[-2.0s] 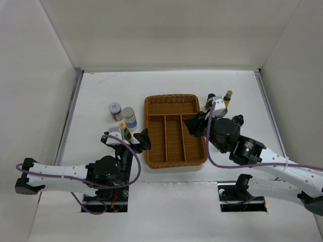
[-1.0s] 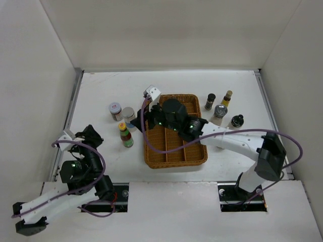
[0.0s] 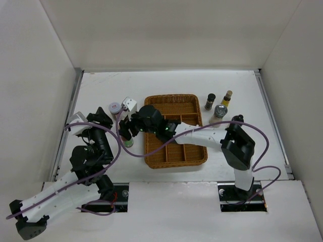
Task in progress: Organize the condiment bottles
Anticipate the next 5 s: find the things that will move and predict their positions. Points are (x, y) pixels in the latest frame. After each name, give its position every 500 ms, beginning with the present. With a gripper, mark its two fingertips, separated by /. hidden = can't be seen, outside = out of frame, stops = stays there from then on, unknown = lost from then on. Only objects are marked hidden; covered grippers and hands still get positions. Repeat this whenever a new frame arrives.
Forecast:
sauce bottle with yellow cap: (126, 135) (126, 135) (142, 127) (154, 107) (159, 100) stops
tall jar with blue label: hidden (130, 119) (130, 119) (130, 119) (130, 119) (130, 119) hidden hidden hidden (133, 120) (151, 125)
robot's left gripper: (91, 112)/(99, 107) (89, 113)/(100, 106) (102, 100)/(117, 94) (114, 89)/(129, 84) (111, 118)/(127, 112) (115, 119)/(131, 113) (116, 119)/(132, 113) (117, 121)/(134, 115) (120, 114)/(137, 110) (122, 111)/(134, 109) (143, 115)/(155, 116)
robot's right gripper: (117, 132)/(123, 123) (118, 130)/(123, 124) (144, 104)/(148, 100) (156, 84)/(162, 82) (154, 89)/(160, 86) (150, 91)/(156, 89) (148, 92)/(158, 88) (147, 88)/(160, 83) (155, 84)/(169, 79) (163, 103)/(176, 98) (182, 110)/(194, 106)

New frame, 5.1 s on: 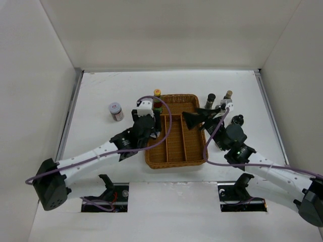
short jar with white lid: (116, 111) (116, 111) hidden hidden hidden hidden hidden hidden (154, 142) (157, 145) (158, 144)
robot's left gripper: (146, 117)/(158, 117) (148, 114)/(160, 115) (146, 111)/(164, 111) (112, 104)/(129, 97) (107, 111)/(123, 103) (111, 108)/(121, 104) (118, 113)/(130, 110) (140, 127)/(153, 129) (152, 131)/(164, 133) (154, 136)/(166, 140) (147, 120)/(167, 125)
robot's right gripper: (183, 112)/(195, 108) (188, 113)/(200, 111) (190, 113)/(202, 111) (190, 113)/(202, 112) (188, 115)/(200, 113) (187, 115)/(200, 113) (188, 115)/(200, 113) (195, 113)/(197, 113) (198, 113)/(198, 113) (199, 104)/(208, 105) (215, 97)/(232, 103)

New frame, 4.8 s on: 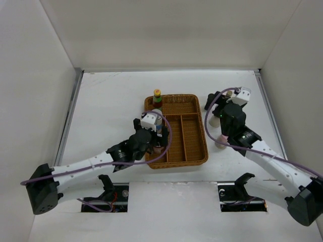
grinder with silver lid: (219, 115) (219, 115) (219, 115) (192, 117) (175, 120) stops
shaker with pink cap: (223, 140) (223, 140) (223, 140) hidden hidden (223, 140) (223, 140) (223, 140) (223, 140) (211, 137) (184, 131)
robot's left gripper: (150, 126)/(169, 132) (126, 112)/(144, 111) (123, 116)/(141, 112) (119, 116)/(136, 112) (118, 117)/(135, 111) (120, 117)/(136, 112) (120, 117)/(136, 112) (124, 116)/(135, 113) stops
robot's right gripper: (210, 96)/(226, 102) (213, 104)/(230, 109) (215, 108)/(226, 111) (195, 103)/(208, 104) (166, 113)/(178, 110) (168, 108)/(180, 108) (167, 112)/(181, 110) (206, 104)/(221, 108) (220, 130)/(235, 137) (219, 130)/(229, 133) (179, 127)/(189, 126)

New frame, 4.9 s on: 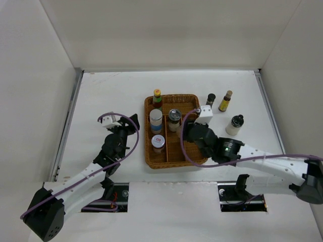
shaker with pink cap: (184, 131) hidden (175, 134) stops
white bottle with black cap: (235, 125) (235, 125) (235, 125) (235, 125) hidden (225, 127) (199, 133) (179, 147) (176, 148) stops
robot's right gripper: (183, 126)/(193, 125) (170, 130)/(180, 128) (169, 130)/(182, 127) (212, 109)/(218, 111) (233, 114)/(248, 122) (232, 116)/(242, 121) (203, 120)/(216, 120) (174, 138)/(186, 135) (171, 142)/(183, 138) (168, 144)/(184, 139) (218, 102)/(226, 105)

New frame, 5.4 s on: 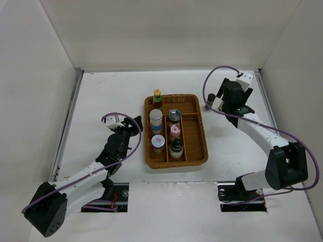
slim bottle with yellow label: (226, 101) (226, 101) (226, 101) (225, 98) (218, 99) (196, 113) (190, 118) stops
small dark spice jar: (210, 101) (210, 101) (210, 101) (210, 101) (210, 101) (210, 101) (210, 101) (210, 101) (210, 101) (213, 103) (213, 112)
robot's right gripper: (225, 90)/(240, 96) (222, 94)/(234, 98) (225, 91)/(232, 94) (227, 92)/(233, 94) (219, 84)/(225, 85) (189, 105)/(195, 105) (188, 109)/(195, 109) (189, 102)/(204, 103) (206, 93)/(221, 97) (208, 94)/(215, 96) (211, 102)/(219, 104)

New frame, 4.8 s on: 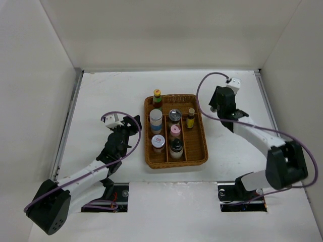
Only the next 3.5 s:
small dark spice jar: (216, 105) (208, 123) hidden (194, 137) stops
robot's left gripper: (127, 118)/(138, 115) (122, 119)/(137, 113) (118, 120)/(133, 113) (118, 121)/(134, 114) (117, 115)/(133, 107) (121, 112)/(138, 105) (122, 109)/(138, 102) (123, 101)/(141, 96)
robot's right gripper: (214, 97)/(222, 100) (198, 121)/(206, 121) (190, 133)/(198, 132) (187, 131)/(201, 130) (209, 108)/(226, 113) (217, 114)/(230, 122) (211, 114)/(224, 122) (208, 115)/(222, 121)

